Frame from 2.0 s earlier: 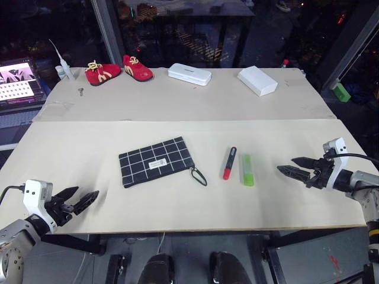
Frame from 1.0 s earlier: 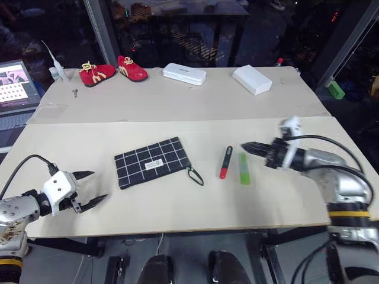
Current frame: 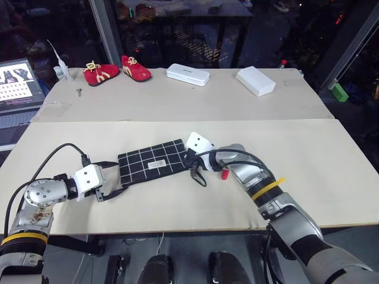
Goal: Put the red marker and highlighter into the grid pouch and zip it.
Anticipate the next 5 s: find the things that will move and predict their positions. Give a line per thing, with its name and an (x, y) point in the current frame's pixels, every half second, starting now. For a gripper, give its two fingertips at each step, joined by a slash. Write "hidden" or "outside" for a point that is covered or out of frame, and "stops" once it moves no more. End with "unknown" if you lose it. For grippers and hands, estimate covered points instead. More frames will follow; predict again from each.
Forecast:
black grid pouch: (156, 162) (157, 161) (159, 158) (159, 155) (155, 147) (155, 147) (156, 148) (159, 149) (163, 147) (167, 146) (168, 147)
left gripper: (120, 163)/(128, 188) (128, 161)/(134, 181) (138, 168)/(141, 173) (140, 168)/(142, 171) (140, 164)/(143, 167) (141, 165)/(144, 167) (143, 166)/(146, 169) (146, 165)/(149, 168) (150, 163)/(153, 166) (153, 162)/(156, 165) (154, 162)/(157, 165)
right gripper: (182, 161)/(185, 159) (184, 161)/(186, 158) (186, 160)/(188, 157) (185, 160)/(191, 152) (195, 154)/(207, 145) (189, 151)/(201, 144) (187, 153)/(193, 149) (169, 163)/(173, 160) (153, 173)/(157, 166) (184, 167)/(191, 158) (222, 159)/(233, 150)

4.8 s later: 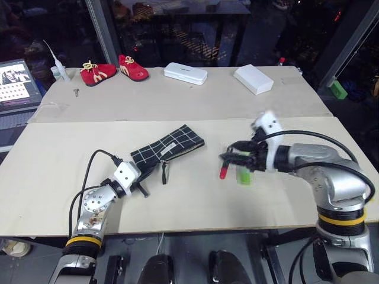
red and black marker: (229, 163) (227, 163) (225, 163) (198, 161) (176, 161) (170, 161) stops
green highlighter: (247, 170) (244, 169) (241, 169) (249, 148) (244, 138) (219, 152) (215, 148) (213, 147) (206, 151) (185, 152) hidden
right gripper: (219, 156)/(230, 146) (226, 163)/(236, 155) (234, 171)/(242, 164) (242, 150)/(249, 146) (238, 141)/(245, 135) (217, 159)/(223, 148) (215, 154)/(220, 143) (212, 153)/(218, 142) (205, 156)/(210, 146) (180, 157)/(183, 147) (165, 157)/(168, 149)

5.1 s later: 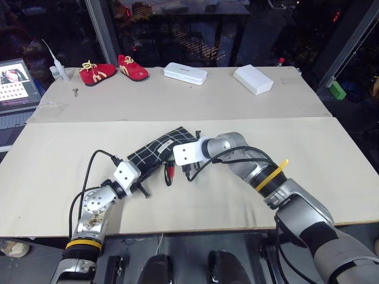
black grid pouch: (163, 149) (162, 150) (160, 145) (159, 141) (155, 140) (155, 142) (154, 140) (154, 137) (160, 141) (173, 147) (177, 147)
red and black marker: (170, 161) (170, 161) (170, 161) (170, 161) (170, 161) (170, 161) (172, 160) (189, 154) (223, 141) (209, 138) (207, 141)
left gripper: (155, 163)/(158, 166) (153, 163)/(156, 166) (149, 157)/(152, 159) (145, 150)/(148, 152) (139, 147)/(142, 149) (139, 148)/(142, 150) (139, 147)/(142, 149) (138, 145)/(141, 147) (144, 148)/(147, 150) (159, 154)/(162, 156) (162, 153)/(165, 156)
right gripper: (162, 157)/(165, 149) (159, 159)/(167, 143) (167, 159)/(175, 141) (176, 159)/(184, 139) (177, 167)/(191, 152) (159, 160)/(176, 148) (160, 159)/(172, 149) (179, 152)/(184, 147) (217, 142)/(220, 137) (202, 141)/(204, 136) (199, 144)/(200, 139)

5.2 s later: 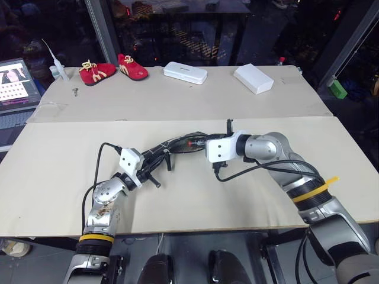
black grid pouch: (178, 147) (179, 147) (175, 146) (182, 145) (185, 146) (188, 147) (188, 147) (192, 151) (191, 150) (197, 151) (216, 156)
left gripper: (163, 153)/(166, 156) (166, 155)/(169, 157) (165, 156)/(168, 158) (166, 155)/(169, 158) (168, 155)/(171, 157) (170, 154)/(173, 157) (170, 154)/(173, 157) (172, 157)/(175, 159) (172, 157)/(175, 159) (178, 158)/(180, 160) (198, 160)/(201, 166)
right gripper: (198, 145)/(199, 140) (179, 151)/(181, 145) (174, 154)/(176, 141) (177, 156)/(181, 142) (173, 162)/(180, 150) (169, 167)/(179, 157) (179, 159)/(182, 156) (229, 162)/(232, 159) (239, 155)/(242, 153) (244, 169)/(252, 160) (267, 178)/(275, 169)

